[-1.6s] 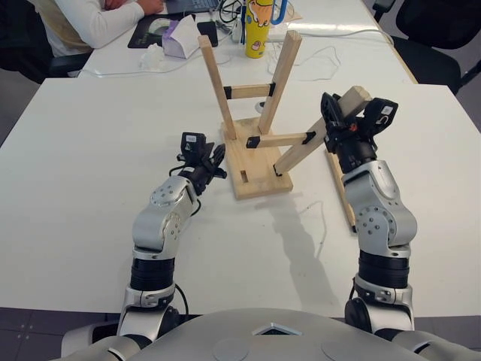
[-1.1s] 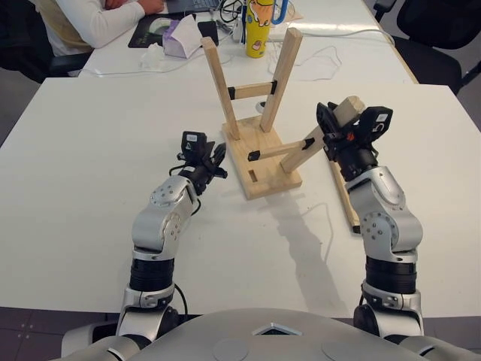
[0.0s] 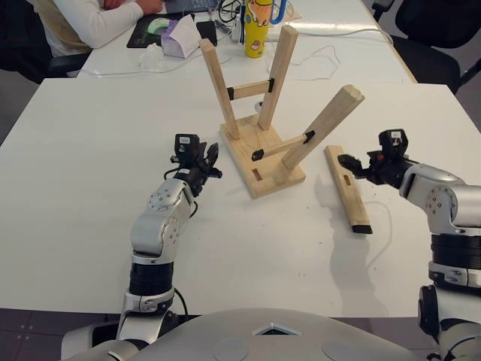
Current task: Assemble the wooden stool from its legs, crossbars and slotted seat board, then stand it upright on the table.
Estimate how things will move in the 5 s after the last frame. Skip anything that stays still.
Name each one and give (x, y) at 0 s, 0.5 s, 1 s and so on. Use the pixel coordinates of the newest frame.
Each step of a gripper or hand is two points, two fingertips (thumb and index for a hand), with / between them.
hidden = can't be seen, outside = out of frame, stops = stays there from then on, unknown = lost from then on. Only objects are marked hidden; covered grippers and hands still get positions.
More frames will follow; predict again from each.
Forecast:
slotted wooden leg with black tip: (348, 188) (377, 138) (405, 88) (420, 28) (330, 27) (269, 57) (254, 72) (248, 82) (226, 88) (204, 93) (195, 96)
left gripper: (206, 142)/(216, 144) (200, 128)/(211, 129) (194, 115)/(205, 115) (191, 89)/(203, 88) (245, 49)/(261, 45) (243, 57)/(272, 44) (230, 57)/(257, 43) (219, 53)/(239, 41) (196, 56)/(209, 47) (175, 63)/(186, 56) (167, 68)/(177, 61)
right gripper: (338, 158)/(343, 155) (366, 111)/(379, 110) (395, 64)/(414, 66) outside (278, 11)/(314, 0) (262, 72)/(285, 40) (255, 97)/(274, 61) (252, 109)/(269, 74) (331, 45)/(353, 32) (377, 33)/(393, 33) (355, 78)/(364, 78)
person's right hand: (156, 2)/(163, 5) (156, 2)/(163, 5) (156, 2)/(164, 5) (155, 1)/(162, 3) (148, 1)/(154, 3) (147, 1)/(153, 3) stops

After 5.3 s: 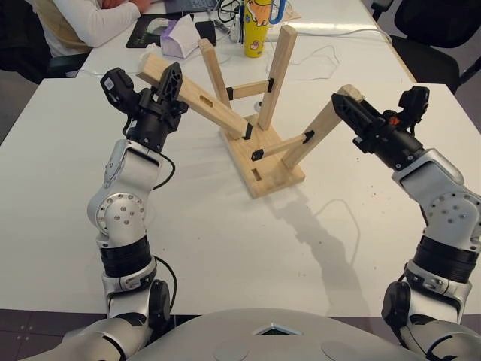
partly assembled wooden stool: (272, 123) (271, 120) (270, 117) (269, 114) (266, 114) (262, 112) stops
slotted wooden leg with black tip: (195, 96) (191, 96) (196, 115) (201, 135) (199, 135) (200, 125) (193, 113) (185, 103) (191, 113) (191, 114) (199, 105)
left gripper: (168, 69)/(177, 62) (164, 69)/(174, 62) (166, 93)/(177, 86) (168, 117)/(180, 111) (165, 115)/(177, 108) (169, 99)/(182, 91) (161, 82)/(173, 75) (153, 72)/(165, 65) (163, 82)/(176, 76) (165, 83)/(178, 76) (177, 72)/(191, 67)
right gripper: (332, 95)/(346, 95) (321, 95)/(334, 96) (315, 93)/(329, 95) (308, 90)/(324, 94) (305, 92)/(321, 96) (301, 92)/(316, 96) (302, 92)/(317, 95) stops

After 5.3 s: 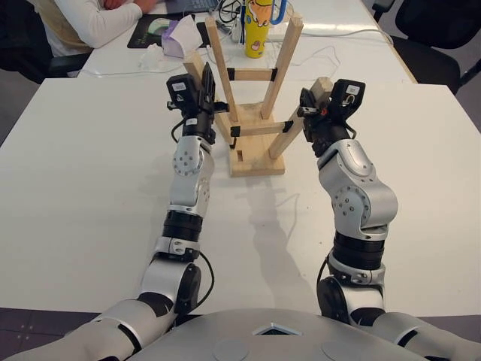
slotted wooden leg with black tip: (212, 101) (211, 108) (186, 105) (196, 115) (202, 120) (202, 120) (204, 120) stops
left gripper: (192, 66)/(207, 62) (194, 78)/(209, 75) (157, 79)/(169, 71) (166, 90)/(178, 83) (171, 96)/(183, 89) (172, 96)/(184, 88) (175, 94)/(187, 86) (178, 87)/(191, 80) (177, 86)/(189, 80) (180, 86)/(193, 80) (180, 89)/(192, 83)

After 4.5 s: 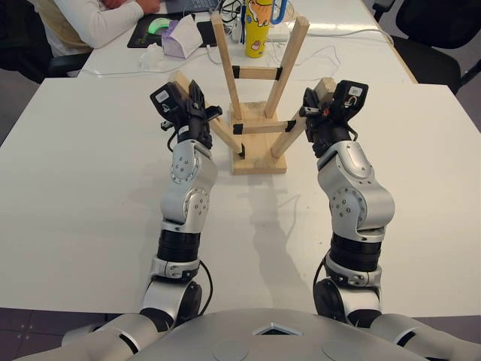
slotted wooden leg with black tip: (207, 115) (207, 117) (206, 119) (204, 120) (204, 120) (203, 121) (202, 121) (210, 120) (216, 120) (219, 119) (223, 116)
left gripper: (180, 86)/(193, 80) (180, 89)/(192, 83) (178, 92)/(191, 85) (174, 92)/(187, 85) (173, 93)/(185, 86) (172, 93)/(184, 86) (170, 95)/(182, 87) (182, 92)/(195, 85) (193, 92)/(207, 87) (198, 91)/(213, 87) (205, 85)/(219, 82)
person's right hand: (153, 2)/(160, 5) (153, 2)/(160, 5) (153, 2)/(160, 5) (153, 3)/(161, 6) (155, 8)/(164, 11) (157, 13)/(167, 17) (159, 17)/(169, 21) (159, 17)/(169, 21) (153, 7)/(161, 9) (150, 1)/(158, 2) (153, 1)/(160, 4)

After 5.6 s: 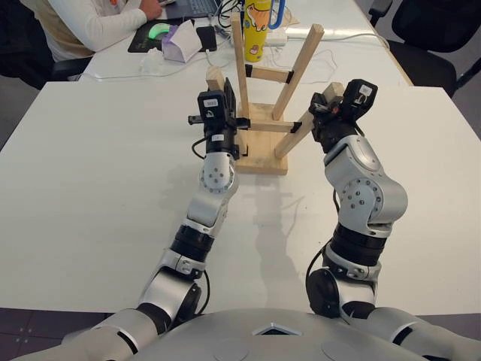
partly assembled wooden stool: (276, 110) (275, 109) (273, 108) (268, 108) (263, 108) (261, 109) (260, 110) stops
slotted wooden leg with black tip: (228, 113) (233, 112) (236, 111) (230, 112) (223, 113) (223, 114) (224, 116) (221, 118) (212, 121) stops
left gripper: (212, 78)/(227, 77) (222, 77)/(237, 76) (228, 76)/(243, 76) (218, 79)/(233, 78) (208, 81)/(224, 80) (210, 83)/(225, 81) (213, 85)/(228, 84) (204, 85)/(223, 85) (181, 80)/(211, 83) (146, 25)/(189, 26) (150, 38)/(170, 36)
right gripper: (316, 92)/(331, 97) (313, 92)/(329, 97) (310, 92)/(325, 96) (302, 92)/(318, 95) (295, 92)/(311, 93) (293, 93)/(310, 94) stops

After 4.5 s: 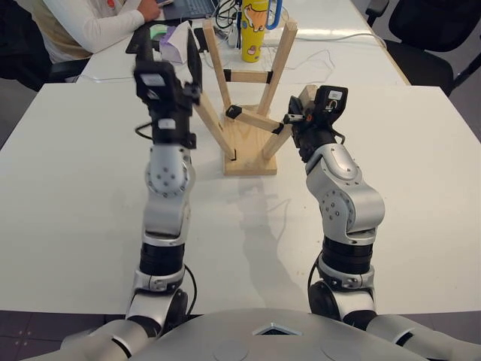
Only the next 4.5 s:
slotted wooden leg with black tip: (210, 121) (212, 122) (217, 124) (221, 125) (221, 126) (224, 126) stops
left gripper: (146, 25)/(189, 26) (150, 38)/(170, 36) (174, 55)/(181, 52) (164, 45)/(171, 42) (188, 48)/(195, 44) (195, 49)/(202, 45) (197, 49)/(204, 46) (200, 50)/(207, 47) (200, 40)/(207, 37) (213, 72)/(220, 70)
right gripper: (292, 96)/(308, 97) (293, 96)/(309, 97) (293, 96)/(310, 98) (293, 95)/(309, 97) (289, 93)/(305, 94) (290, 99)/(309, 101) (306, 79)/(327, 82) (311, 13)/(344, 15) (265, 60)/(279, 60) (253, 74)/(261, 74)

